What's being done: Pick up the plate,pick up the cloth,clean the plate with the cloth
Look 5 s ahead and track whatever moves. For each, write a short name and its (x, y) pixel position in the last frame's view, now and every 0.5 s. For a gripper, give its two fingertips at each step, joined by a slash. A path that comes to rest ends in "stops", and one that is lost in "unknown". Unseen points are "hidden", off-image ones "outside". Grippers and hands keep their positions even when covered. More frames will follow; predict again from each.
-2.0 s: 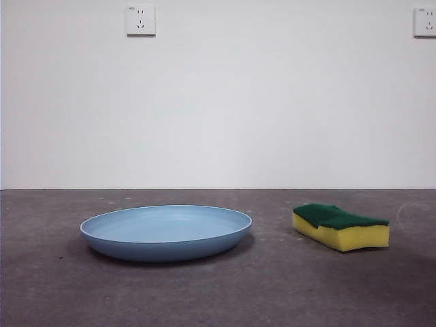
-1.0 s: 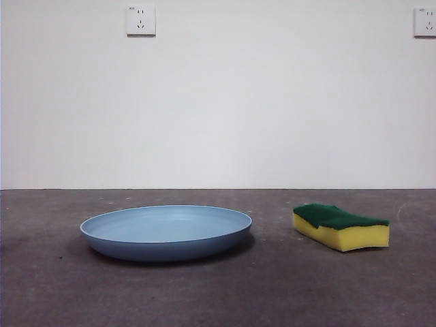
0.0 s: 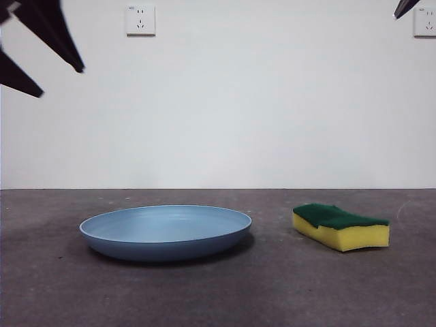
blue plate: (166, 232) (166, 232) (166, 232) (166, 232) (161, 202) (125, 85) (116, 81) (119, 90) (153, 123) (219, 138) (233, 144)
yellow and green sponge: (341, 228) (341, 228) (341, 228) (341, 228) (341, 228) (341, 228) (341, 228) (341, 216) (311, 151) (245, 94) (234, 130)
left gripper: (41, 95)/(82, 70) (71, 190)/(112, 180) (86, 221)/(119, 218) (87, 232)/(117, 231) (101, 177)/(109, 179) (62, 61)/(71, 63) (54, 55)/(61, 57) (57, 64)/(65, 67) (91, 98)/(98, 100) (148, 118)/(156, 120) (160, 119)/(168, 120)
right gripper: (395, 18)/(435, 22) (396, 20)/(435, 31) (396, 20)/(435, 33) (399, 23)/(435, 42) (373, 37)/(435, 79) (313, 125)/(371, 136) (308, 227)/(363, 218) (321, 221)/(353, 208) (306, 154)/(317, 147) (237, 94)/(248, 89) (224, 137)/(236, 128)

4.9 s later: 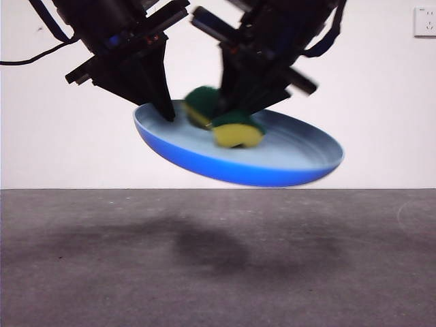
blue plate: (238, 143) (221, 145) (225, 138) (232, 130) (219, 140) (223, 139) (197, 143) (179, 199) (175, 227) stops
yellow and green sponge: (223, 119) (259, 157) (219, 117) (231, 136) (259, 144) (216, 121) (199, 85) (243, 18) (310, 7) (328, 45) (344, 169)
left gripper: (163, 120)/(172, 121) (150, 117)/(159, 119) (151, 119)/(159, 122) (156, 111)/(165, 113) (142, 120)/(150, 122) (146, 122)/(154, 124) (129, 123)/(136, 124) (118, 175)/(125, 177) (116, 206)/(127, 208) (103, 149)/(148, 147) (83, 30)/(137, 24)
right gripper: (213, 123)/(225, 116) (251, 169)/(262, 155) (215, 122)/(227, 115) (225, 146)/(237, 136) (253, 154)/(263, 144) (206, 128)/(219, 118) (187, 92)/(201, 81) (225, 22)/(240, 14) (296, 16)/(308, 3) (316, 54)/(328, 41) (337, 172)/(348, 163)

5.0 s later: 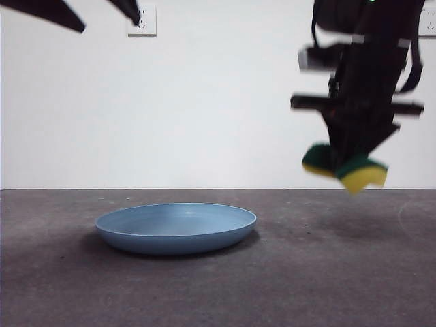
yellow and green sponge: (344, 168) (349, 199) (354, 224) (358, 225) stops
left gripper: (83, 30)/(137, 24) (77, 38)/(132, 31) (72, 45)/(127, 38) (70, 47)/(112, 42) (63, 66)/(66, 64) (51, 101)/(54, 98) (50, 104)/(52, 101) outside outside outside outside
right gripper: (338, 171)/(348, 162) (317, 208)/(357, 195) (302, 225)/(365, 212) (313, 153)/(360, 154) (341, 79)/(344, 81) (367, 97)/(370, 101) (367, 95)/(370, 99) (367, 95)/(370, 99) (367, 95)/(370, 99) (373, 90)/(375, 94) outside

